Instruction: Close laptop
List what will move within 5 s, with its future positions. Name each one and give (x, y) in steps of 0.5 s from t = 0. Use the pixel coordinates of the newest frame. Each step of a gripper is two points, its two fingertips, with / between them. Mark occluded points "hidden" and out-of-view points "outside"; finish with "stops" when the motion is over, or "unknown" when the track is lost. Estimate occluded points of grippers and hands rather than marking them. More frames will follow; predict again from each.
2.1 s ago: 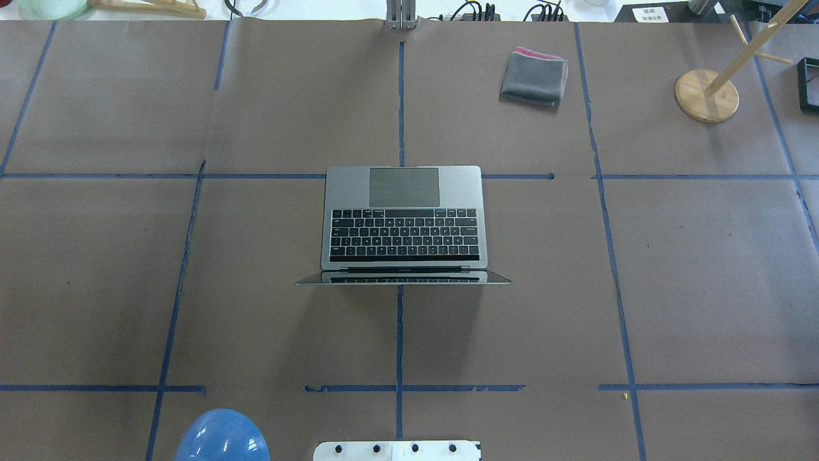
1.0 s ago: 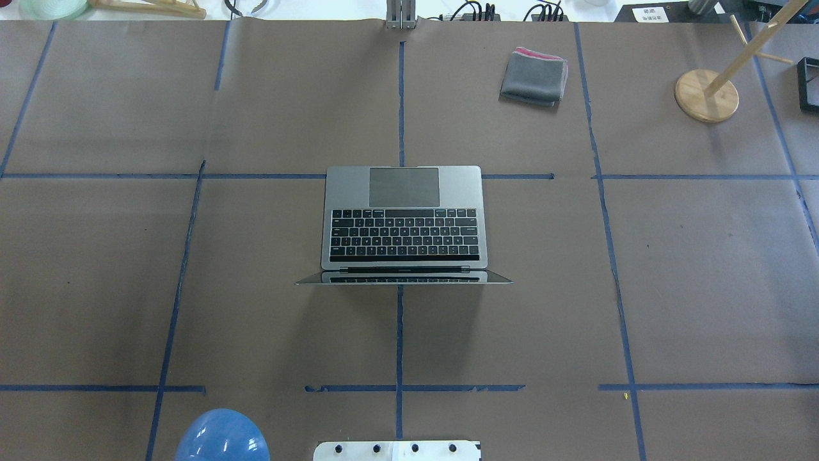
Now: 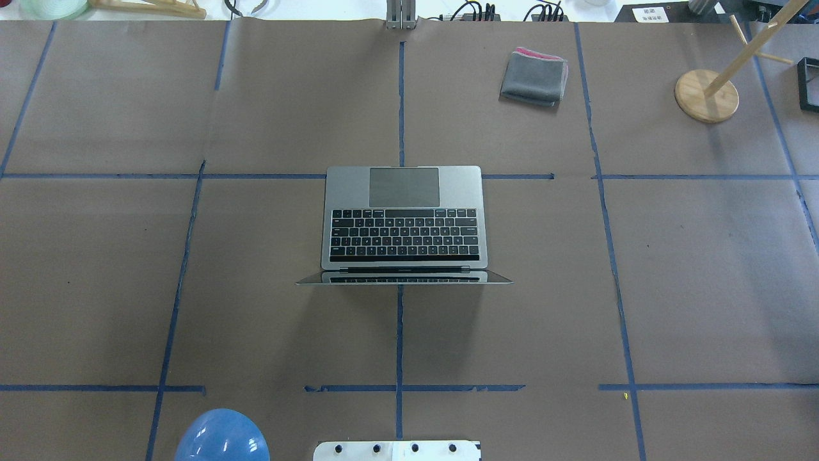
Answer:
robot's left gripper: outside outside (114, 189)/(179, 164) (234, 261)/(288, 241) (312, 317)/(321, 315) (350, 338)/(350, 338) (360, 330)/(360, 330) (357, 308)/(358, 308) (357, 247)/(357, 246) (352, 205)/(352, 205) (357, 194)/(357, 194)
robot's right gripper: outside outside (747, 151)/(798, 169) (596, 215)/(635, 228) (510, 310)/(514, 311) (460, 341)/(460, 341) (443, 303)/(443, 303) (457, 258)/(457, 258) (476, 217)/(476, 217) (473, 193)/(473, 193) (459, 168)/(459, 168)

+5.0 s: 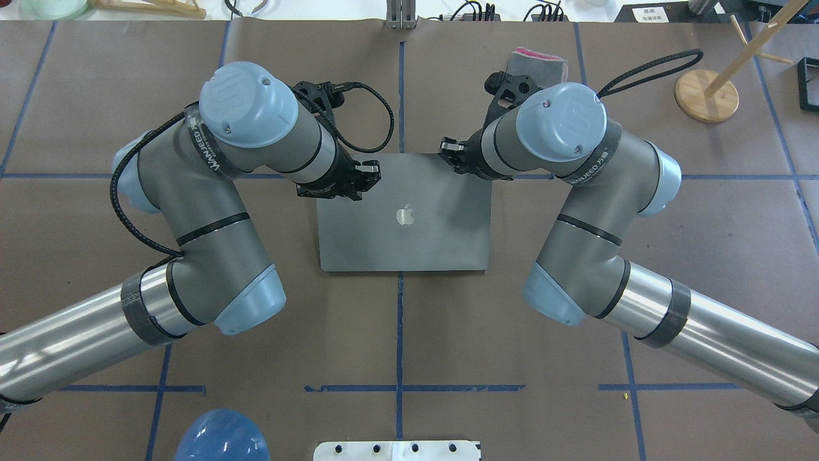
robot's left gripper: (357, 194)/(357, 194) (359, 180)/(360, 180) (357, 176)/(358, 176) (355, 179)/(355, 179) (354, 184)/(355, 184) (354, 185)/(355, 185) (315, 167)/(345, 160) (208, 148)/(252, 142) (62, 142)/(107, 146) outside outside
robot's right gripper: (458, 168)/(458, 168) (452, 164)/(452, 164) (447, 167)/(447, 167) (454, 153)/(454, 153) (462, 136)/(462, 136) (473, 122)/(473, 122) (515, 113)/(542, 125) (624, 155)/(674, 159) (773, 195)/outside outside outside

